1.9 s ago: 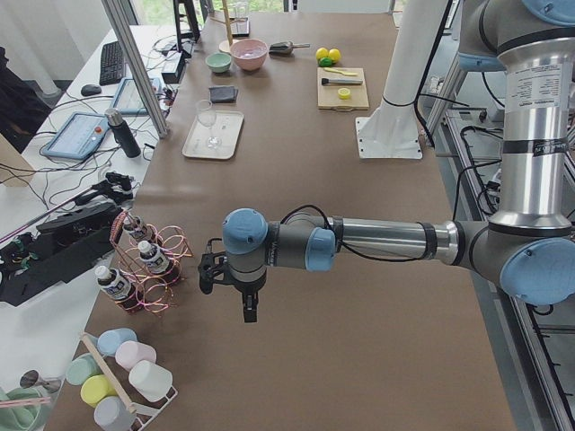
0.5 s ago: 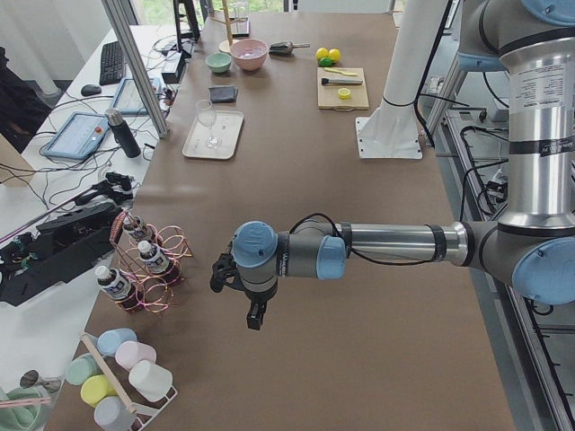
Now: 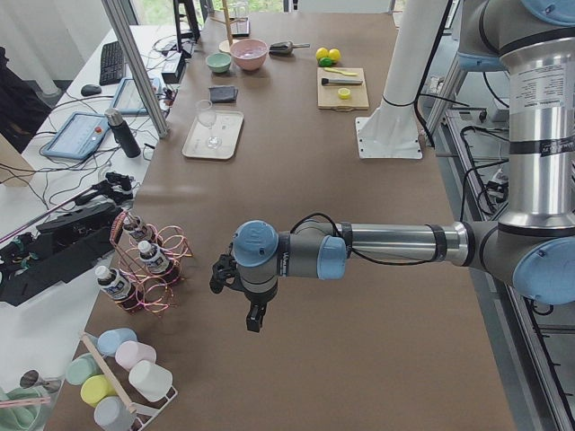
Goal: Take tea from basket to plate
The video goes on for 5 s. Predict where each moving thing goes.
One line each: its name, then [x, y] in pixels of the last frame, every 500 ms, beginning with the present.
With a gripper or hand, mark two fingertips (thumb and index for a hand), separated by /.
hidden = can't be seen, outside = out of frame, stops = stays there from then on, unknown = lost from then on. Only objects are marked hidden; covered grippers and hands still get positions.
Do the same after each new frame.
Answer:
robot's left gripper: [259, 324]/[268, 292] [259, 326]/[268, 293] [259, 327]/[269, 294] [259, 330]/[269, 298] [258, 330]/[267, 297] [238, 313]/[238, 279] [211, 283]/[194, 255] [169, 265]/[139, 246] [145, 236]/[108, 225] [139, 239]/[102, 230] [137, 238]/[103, 229]
robot's right gripper: [295, 13]/[295, 5] [295, 12]/[295, 5] [292, 11]/[292, 4] [283, 15]/[281, 11] [276, 29]/[268, 26] [284, 44]/[269, 44] [282, 51]/[264, 50] [282, 59]/[263, 57] [283, 60]/[265, 57] stops

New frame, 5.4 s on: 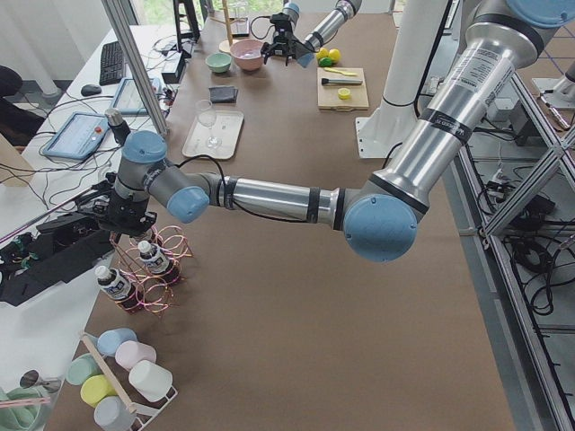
copper wire basket: [151, 265] [182, 228] [214, 192] [245, 160] [275, 139] [292, 126] stops
tea bottle with white cap: [142, 233] [173, 198] [204, 164] [234, 135] [263, 117] [280, 106] [279, 102] [281, 103] stops
tea bottle with white cap: [159, 262] [192, 225] [224, 188] [255, 155] [284, 134] [301, 121] stops
tea bottle with white cap: [119, 288] [154, 249] [189, 210] [224, 176] [257, 154] [277, 138] [274, 134] [278, 133] [282, 133] stops
robot's left gripper: [129, 236]/[112, 232] [126, 224]/[117, 222] [159, 166]/[150, 164] [234, 111]/[227, 110] [277, 89]/[270, 88] [288, 88]/[283, 87] [292, 85]/[286, 84] stops
robot's right gripper: [285, 65]/[265, 64] [286, 65]/[266, 64] [287, 66]/[266, 65] [287, 67]/[267, 66] [288, 68]/[267, 67] [288, 68]/[267, 68] [288, 68]/[267, 67] [295, 72]/[274, 72] [297, 72]/[276, 72] [296, 80]/[275, 78] [295, 86]/[274, 84]

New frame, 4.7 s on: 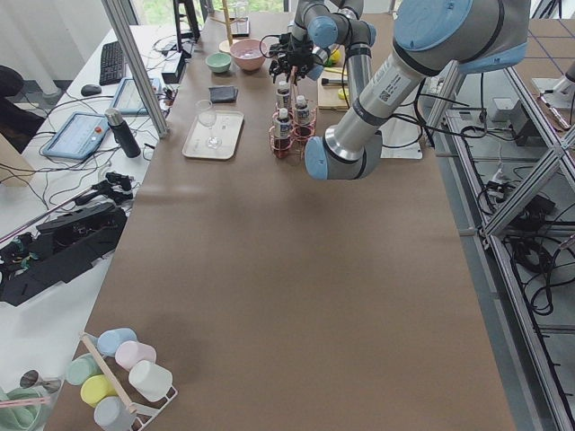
copper wire basket: [293, 124] [293, 124] [293, 124] [293, 124] [292, 124] [292, 124] [291, 124] [290, 124] [280, 129] [266, 138] [215, 195]
tea bottle with white cap: [284, 103] [284, 103] [284, 103] [287, 103] [281, 93] [274, 82] [267, 71] [245, 55] [227, 61] [211, 68] [215, 85]
tea bottle with white cap: [302, 119] [302, 119] [302, 119] [302, 119] [301, 119] [301, 119] [300, 119] [299, 119] [289, 124] [276, 133] [225, 189]
tea bottle with white cap: [283, 133] [283, 133] [283, 133] [283, 133] [283, 133] [282, 134] [282, 135] [282, 135] [271, 142] [256, 153] [199, 214]
robot's left gripper: [293, 84]/[288, 83] [293, 84]/[287, 83] [293, 84]/[287, 83] [292, 86]/[287, 85] [292, 87]/[287, 86] [292, 86]/[287, 86] [292, 85]/[286, 85] [292, 84]/[286, 84] [286, 85]/[280, 84] [262, 99]/[256, 99] [210, 156]/[202, 155]
robot's right gripper: [295, 84]/[275, 82] [294, 87]/[274, 85] [294, 90]/[276, 88] [290, 91]/[282, 90] [286, 87]/[279, 86] [281, 76]/[273, 75] [270, 55]/[263, 54] [247, 33]/[240, 32] [214, 30]/[208, 28] [201, 50]/[197, 48] [204, 75]/[200, 71]

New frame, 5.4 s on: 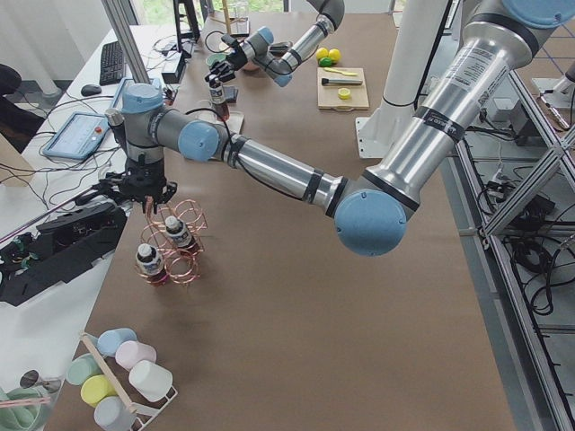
copper wire basket: [172, 242] [170, 248] [167, 254] [164, 259] stops
tea bottle with white cap: [181, 236] [178, 243] [176, 251] [173, 256] stops
tea bottle with white cap: [152, 265] [147, 272] [141, 279] [137, 284] stops
robot's left gripper: [161, 207]/[153, 206] [133, 235]/[124, 234] [137, 237]/[113, 234] [161, 227]/[126, 220] [207, 245]/[178, 230] [245, 274]/[226, 249] [262, 295]/[260, 264] [266, 299]/[265, 267] [269, 307]/[267, 275] stops
robot's right gripper: [209, 84]/[205, 80] [212, 87]/[208, 83] [214, 88]/[210, 85] [218, 88]/[210, 81] [214, 75]/[202, 66] [210, 61]/[198, 53] [218, 66]/[207, 60] [236, 53]/[230, 51] [258, 41]/[261, 40] [283, 38]/[291, 35] [297, 31]/[303, 26]

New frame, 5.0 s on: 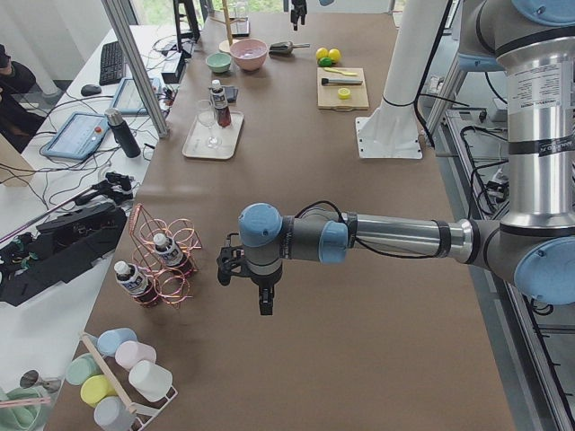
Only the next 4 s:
human hand: [7, 66]/[10, 61] [8, 74]/[12, 74] [9, 82]/[14, 88] [8, 84]/[14, 90] stops
robot's right gripper: [297, 31]/[303, 26] [303, 22]/[308, 16] [302, 18]/[307, 12] [302, 17]/[303, 10] stops

